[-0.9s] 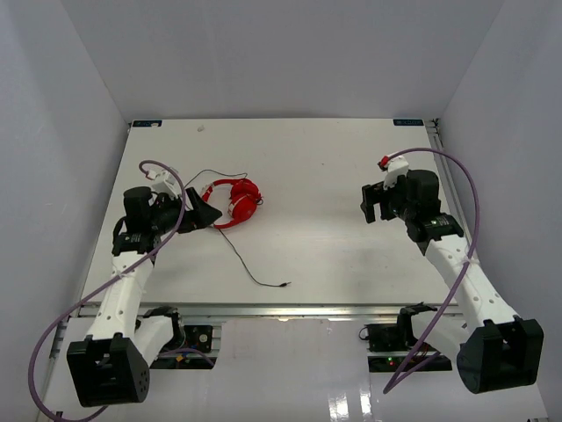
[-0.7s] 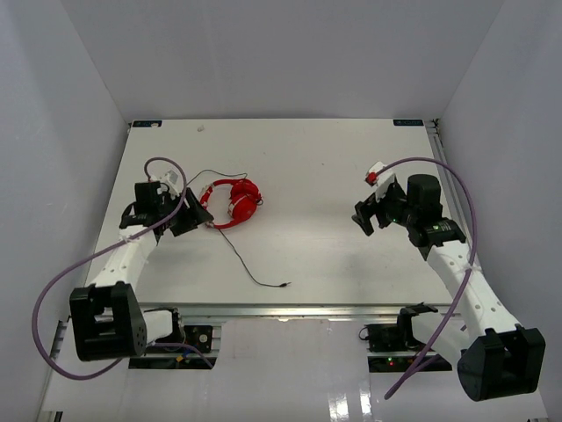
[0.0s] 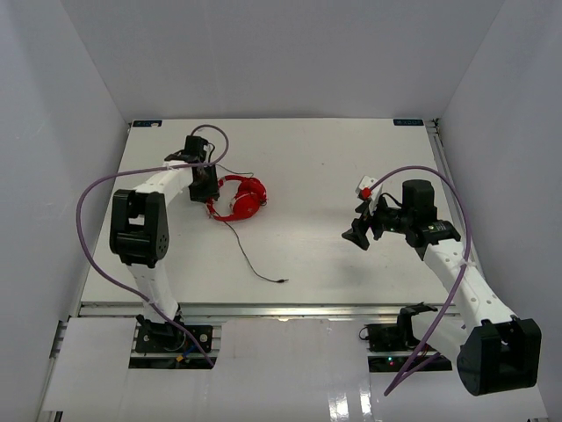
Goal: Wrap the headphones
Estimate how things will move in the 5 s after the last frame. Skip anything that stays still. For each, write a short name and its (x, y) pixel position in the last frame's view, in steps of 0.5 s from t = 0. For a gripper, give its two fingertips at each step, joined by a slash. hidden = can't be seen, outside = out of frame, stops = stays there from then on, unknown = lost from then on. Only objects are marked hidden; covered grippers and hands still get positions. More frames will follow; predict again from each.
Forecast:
red headphones with black cable: (238, 199) (237, 199) (237, 199) (241, 190) (262, 168) (274, 158) (276, 139) (275, 126) (270, 116) (256, 128) (281, 200)
robot's left gripper: (205, 201)/(217, 199) (202, 191)/(217, 190) (206, 196)/(216, 196) (212, 194)/(212, 194) (228, 164)/(228, 164) (246, 174)/(246, 174) (254, 151)/(254, 151) (252, 142)/(252, 142) (247, 129)/(247, 129) (218, 131)/(218, 131) (245, 193)/(245, 193)
robot's right gripper: (342, 234)/(354, 211) (342, 237)/(354, 214) (342, 237)/(354, 213) (342, 240)/(353, 216) (330, 202)/(340, 177) (329, 195)/(335, 167) (295, 177)/(302, 153) (268, 174)/(271, 151) (262, 199)/(262, 199) (287, 183)/(287, 183) (299, 161)/(299, 160)

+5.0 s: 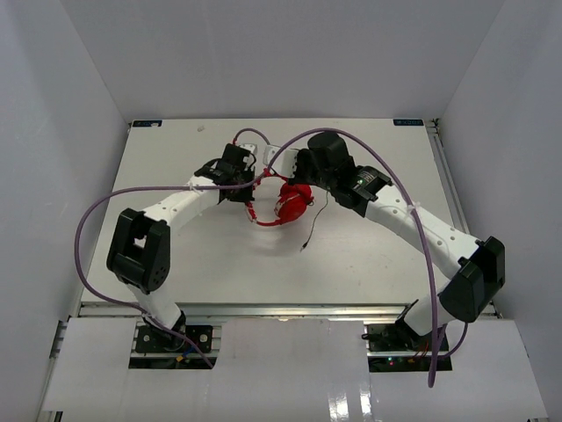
red headphones with black cable: (281, 200) (293, 204) (298, 192) (295, 129) (271, 98) (278, 186) (285, 212) (291, 229) stops
robot's left gripper: (247, 197)/(247, 197) (263, 198)/(263, 198) (276, 175)/(276, 175) (267, 115)/(267, 115) (235, 106)/(235, 106) (248, 186)/(248, 186) (268, 213)/(268, 213) (269, 218)/(269, 218) (258, 217)/(275, 222) (258, 202)/(278, 211) (246, 198)/(268, 208)
robot's right gripper: (299, 161)/(299, 160) (313, 168)/(313, 167) (297, 192)/(297, 190) (285, 202)/(285, 201) (283, 195)/(283, 195) (310, 201)/(310, 201) (301, 187)/(301, 187) (302, 195)/(301, 186) (311, 211)/(309, 184) (309, 194)/(311, 165) (320, 207)/(325, 183)

